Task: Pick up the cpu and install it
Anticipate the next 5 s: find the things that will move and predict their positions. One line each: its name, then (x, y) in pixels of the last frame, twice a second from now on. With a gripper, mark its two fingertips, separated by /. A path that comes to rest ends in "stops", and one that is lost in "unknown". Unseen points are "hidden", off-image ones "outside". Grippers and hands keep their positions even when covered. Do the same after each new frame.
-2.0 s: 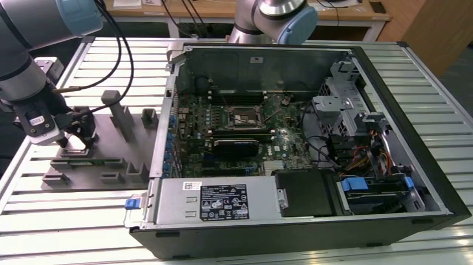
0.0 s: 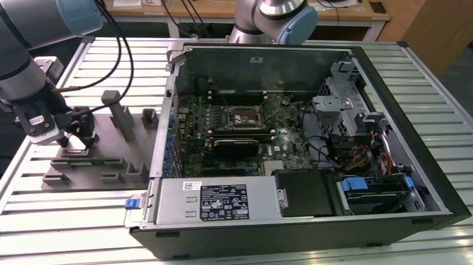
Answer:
silver square CPU: (77, 144) (76, 142) (74, 141) (72, 138) (71, 136) (68, 132) (65, 128) (63, 125) (61, 122) (58, 119) (55, 115)
gripper: (89, 143)/(69, 144) (89, 143)/(69, 143) (88, 141)/(67, 141) (86, 138)/(66, 139) (85, 136)/(64, 136) (83, 133)/(62, 133) (81, 129)/(59, 130) (79, 126)/(57, 127) (77, 123)/(55, 123) (74, 119)/(52, 120) (72, 117)/(50, 117)

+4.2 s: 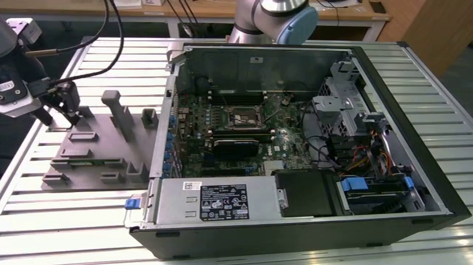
silver square CPU: (60, 121) (57, 117) (54, 114) (52, 111) (50, 109) (48, 105) (45, 102) (42, 97) (39, 93) (35, 88) (32, 83)
gripper: (76, 122)/(54, 122) (74, 118)/(51, 119) (72, 115)/(49, 116) (70, 113)/(47, 113) (68, 110)/(45, 111) (66, 106)/(42, 107) (64, 103)/(40, 104) (61, 99)/(37, 100) (58, 94)/(33, 95) (55, 89)/(29, 90) (51, 83)/(25, 84)

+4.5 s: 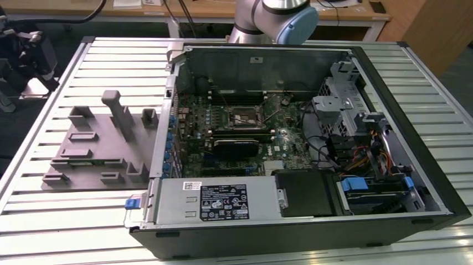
silver square CPU: (35, 88) (32, 83) (28, 78) (25, 74) (26, 74) (28, 74) (31, 74) (36, 74) (40, 74) (45, 74) (50, 74)
gripper: (55, 89)/(29, 90) (51, 83)/(25, 84) (47, 77)/(21, 78) (45, 74)/(18, 75) (45, 74)/(18, 75) (46, 73)/(19, 75) (49, 73)/(23, 75) (54, 73)/(27, 75) (59, 73)/(32, 75) (63, 73)/(36, 75) (68, 73)/(41, 75)

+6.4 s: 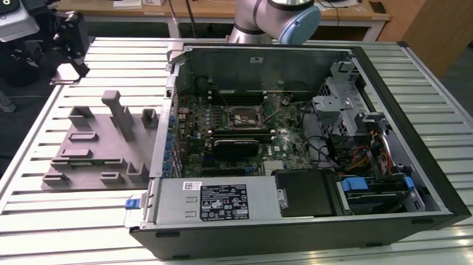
silver square CPU: (66, 73) (71, 73) (75, 73) (80, 73) (85, 73) (90, 73) (95, 73) (101, 73) (108, 73) (115, 73) (122, 72)
gripper: (83, 73)/(56, 75) (87, 73)/(61, 74) (92, 73)/(65, 74) (96, 73)/(70, 74) (101, 73)/(75, 74) (106, 73)/(80, 74) (111, 73)/(85, 74) (117, 73)/(91, 74) (123, 73)/(97, 74) (130, 73)/(104, 74) (137, 73)/(111, 74)

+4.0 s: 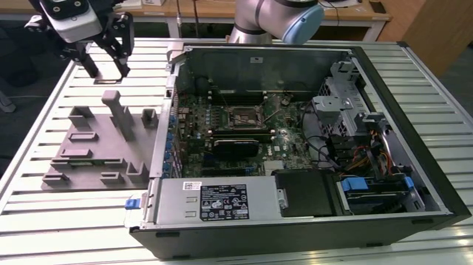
silver square CPU: (108, 73) (115, 73) (122, 72) (129, 72) (136, 72) (143, 72) (150, 72) (157, 72) (164, 72) (171, 72) (177, 71)
gripper: (123, 73)/(97, 74) (130, 73)/(104, 74) (137, 73)/(111, 74) (143, 73)/(117, 74) (150, 73)/(125, 74) (157, 73)/(132, 74) (164, 73)/(139, 74) (171, 73)/(146, 74) (178, 73)/(152, 74) (184, 73)/(159, 74) (191, 73)/(165, 74)

